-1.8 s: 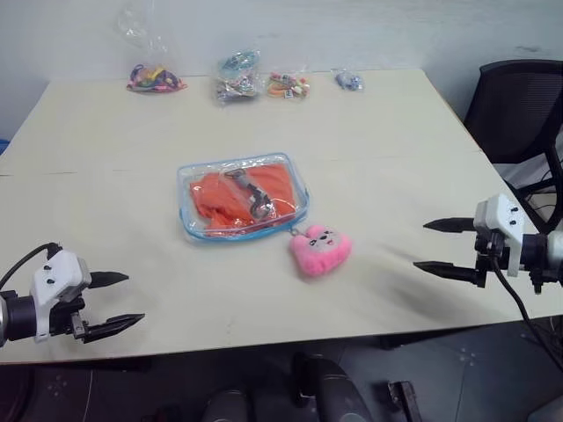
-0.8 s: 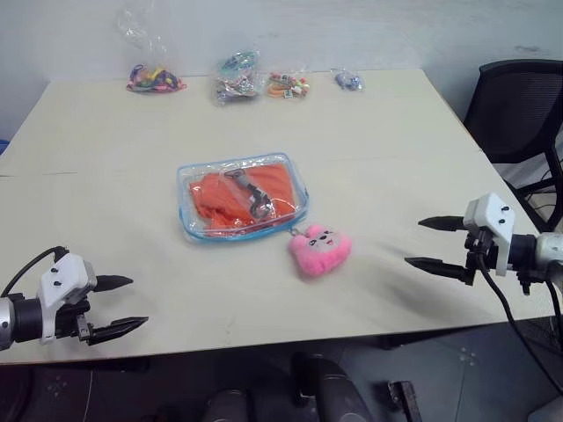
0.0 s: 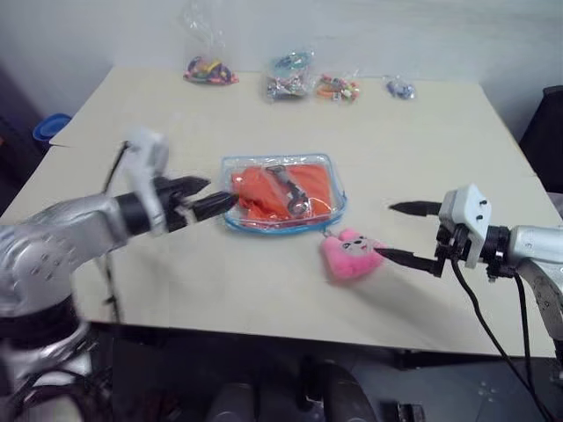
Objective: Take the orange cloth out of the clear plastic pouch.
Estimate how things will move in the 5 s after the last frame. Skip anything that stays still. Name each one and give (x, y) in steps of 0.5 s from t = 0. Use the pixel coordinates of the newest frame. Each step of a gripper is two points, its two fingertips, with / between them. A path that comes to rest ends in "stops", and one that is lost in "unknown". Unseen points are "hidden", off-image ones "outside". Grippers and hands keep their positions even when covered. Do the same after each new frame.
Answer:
clear plastic pouch with blue trim: (282, 193) (278, 194) (274, 194) (268, 194) (270, 193) (269, 193) (269, 192) (272, 192) (274, 191) (261, 206) (251, 221)
orange cloth: (281, 193) (278, 193) (274, 194) (268, 193) (270, 193) (268, 192) (268, 191) (271, 191) (274, 190) (262, 207) (254, 222)
pink plush charm: (352, 255) (349, 254) (345, 253) (340, 251) (342, 252) (342, 252) (342, 251) (345, 251) (347, 251) (346, 254) (344, 259)
metal keychain in plastic wrapper: (289, 191) (286, 193) (282, 194) (191, 193) (82, 220) (50, 241) (53, 239) (55, 236) stops
left gripper: (211, 181)/(239, 197) (243, 186)/(258, 201) (276, 191)/(276, 206) (203, 184)/(202, 197) (93, 212)/(93, 220) (57, 219)/(34, 245) (145, 202)/(140, 234) (214, 199)/(214, 231) (234, 210)/(232, 226) (216, 228)/(214, 232) (202, 240)/(196, 252)
right gripper: (388, 207)/(372, 249) (379, 197)/(360, 240) (370, 187)/(349, 232) (351, 193)/(335, 241) (330, 205)/(322, 255) (333, 214)/(327, 262) (344, 220)/(335, 266) (354, 225)/(341, 270) (358, 223)/(342, 269) (356, 226)/(343, 273) (357, 231)/(347, 279)

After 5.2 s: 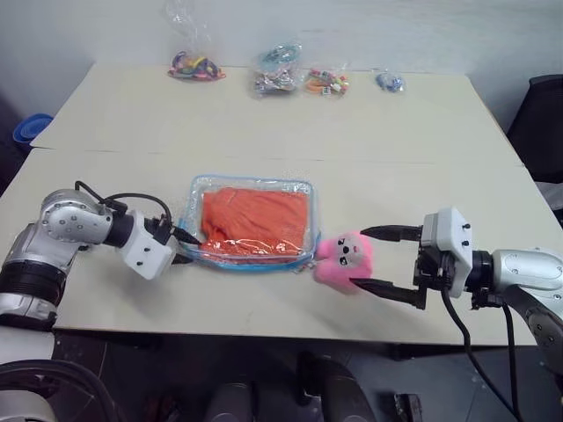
clear plastic pouch with blue trim: (251, 223) (251, 223) (249, 223) (248, 223) (247, 222) (246, 222) (247, 220) (245, 219) (242, 219) (240, 219) (276, 224)
orange cloth: (253, 224) (254, 224) (252, 224) (251, 224) (249, 222) (249, 222) (250, 221) (249, 221) (246, 221) (245, 221) (278, 225)
pink plush charm: (344, 261) (345, 261) (340, 267) (319, 282) (284, 290) (287, 292) (292, 291) (286, 290) (275, 288) (269, 292) (219, 254)
left gripper: (201, 244)/(194, 261) (217, 226)/(209, 267) (226, 230)/(223, 271) (235, 231)/(231, 272) (252, 245)/(247, 284) (285, 256)/(277, 294) (296, 266)/(286, 301) (288, 273)/(283, 294) (274, 278)/(273, 285) (267, 281)/(267, 288) (214, 249)/(212, 252)
right gripper: (359, 232)/(348, 280) (373, 236)/(356, 274) (358, 270)/(351, 278) (337, 280)/(332, 289) (295, 281)/(291, 297) (301, 260)/(301, 287) (318, 239)/(318, 267) (307, 237)/(307, 265) (287, 237)/(289, 265) (289, 254)/(291, 258) (339, 248)/(342, 253)

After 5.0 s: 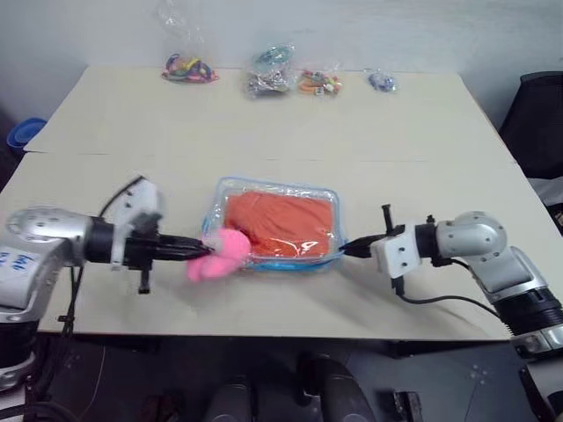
clear plastic pouch with blue trim: (276, 224) (286, 223) (287, 226) (289, 229) (291, 231) (296, 229) (303, 228) (316, 217) (318, 215) stops
orange cloth: (278, 225) (287, 225) (288, 227) (289, 229) (291, 231) (295, 230) (302, 228) (315, 218) stops
pink plush charm: (219, 254) (155, 234) (168, 240) (181, 245) (193, 250) (196, 245) (209, 246) (229, 242) (231, 242) (234, 242) (237, 243)
left gripper: (214, 249)/(212, 252) (147, 228)/(145, 232) (182, 227)/(176, 244) (218, 226)/(207, 255) (249, 228)/(235, 266) (249, 238)/(242, 254) (258, 236)/(255, 243) (278, 215)/(278, 222) (281, 217)/(280, 224) (284, 214)/(283, 220) (287, 213)/(286, 219)
right gripper: (339, 248)/(342, 253) (356, 243)/(360, 248) (351, 244)/(350, 265) (346, 245)/(341, 282) (341, 247)/(332, 295) (344, 251)/(334, 298) (341, 253)/(331, 298) (336, 243)/(324, 273) (334, 242)/(325, 256) (340, 223)/(328, 251) (336, 223)/(326, 249)

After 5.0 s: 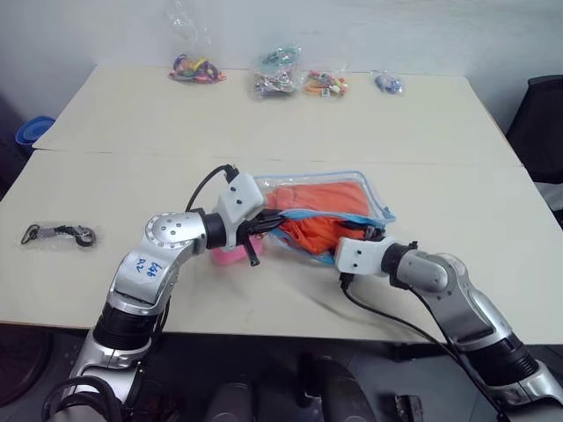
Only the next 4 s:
clear plastic pouch with blue trim: (322, 216) (320, 211) (320, 207) (324, 204) (327, 213) (331, 228) (333, 236) (338, 235) (340, 234)
orange cloth: (319, 217) (318, 212) (319, 215) (327, 250) (362, 246) (413, 235) (454, 226) (456, 228) (457, 230)
pink plush charm: (237, 243) (241, 243) (243, 243) (247, 240) (249, 242) (251, 245) (253, 245) stops
left gripper: (287, 213)/(286, 219) (290, 214)/(289, 220) (290, 214)/(289, 220) (283, 210)/(283, 215) (281, 213)/(280, 219) (283, 220)/(282, 227) (279, 220)/(279, 235) (251, 212)/(256, 247) (219, 207)/(225, 251)
right gripper: (336, 223)/(326, 249) (328, 226)/(321, 244) (328, 232)/(324, 244) (351, 251)/(354, 263) (387, 247)/(387, 258) (425, 253)/(424, 260) (463, 251)/(456, 265) (500, 257)/(476, 285) (531, 275)/(504, 308)

